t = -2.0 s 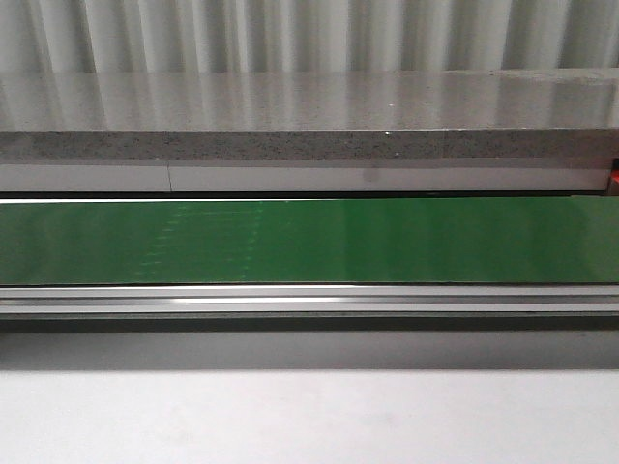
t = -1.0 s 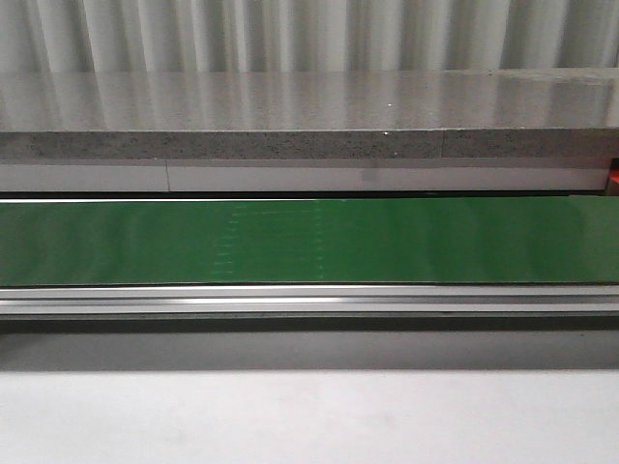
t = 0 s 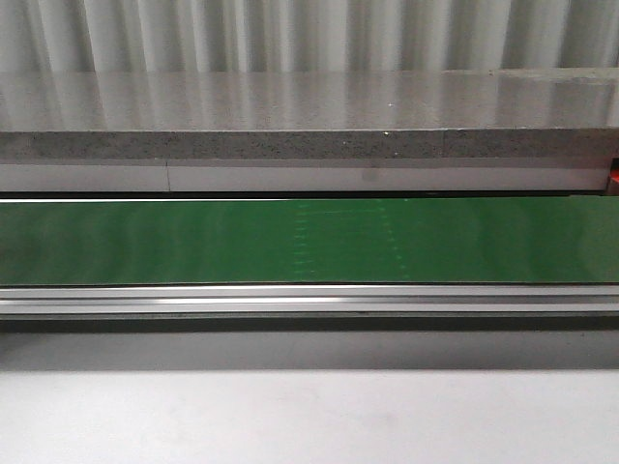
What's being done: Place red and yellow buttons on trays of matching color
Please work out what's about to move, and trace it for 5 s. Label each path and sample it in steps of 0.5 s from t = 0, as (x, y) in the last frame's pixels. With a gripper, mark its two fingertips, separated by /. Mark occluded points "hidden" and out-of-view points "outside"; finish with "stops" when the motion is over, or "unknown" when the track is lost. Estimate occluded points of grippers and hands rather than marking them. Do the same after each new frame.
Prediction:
red mushroom push button: hidden hidden hidden hidden (17, 205) (38, 205) (74, 205) (113, 204) (155, 204) (198, 203) (240, 203)

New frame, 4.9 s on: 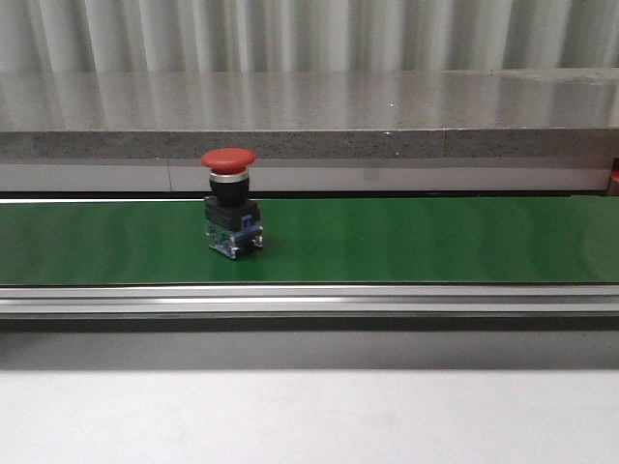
red mushroom push button: (232, 203) (273, 203) (307, 202) (345, 202) (384, 201) (428, 201) (471, 201) (514, 201) (556, 201) (593, 200) (613, 200)
yellow mushroom push button: hidden hidden hidden hidden hidden hidden (12, 199) (39, 198) (75, 197) (112, 197) (149, 196)

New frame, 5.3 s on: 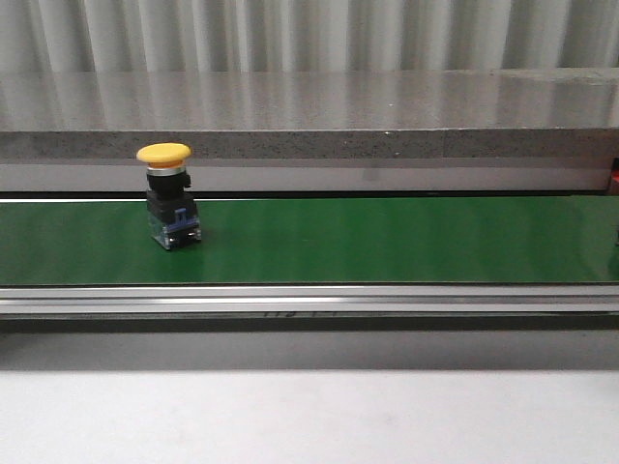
yellow mushroom push button: (170, 196) (210, 195) (247, 195) (286, 195) (323, 194) (359, 194) (398, 194) (438, 193) (478, 193) (510, 192) (539, 192)
black robot gripper: outside outside outside outside outside outside outside outside (524, 180)/(611, 168) (521, 181)/(589, 175) (515, 184)/(549, 188)

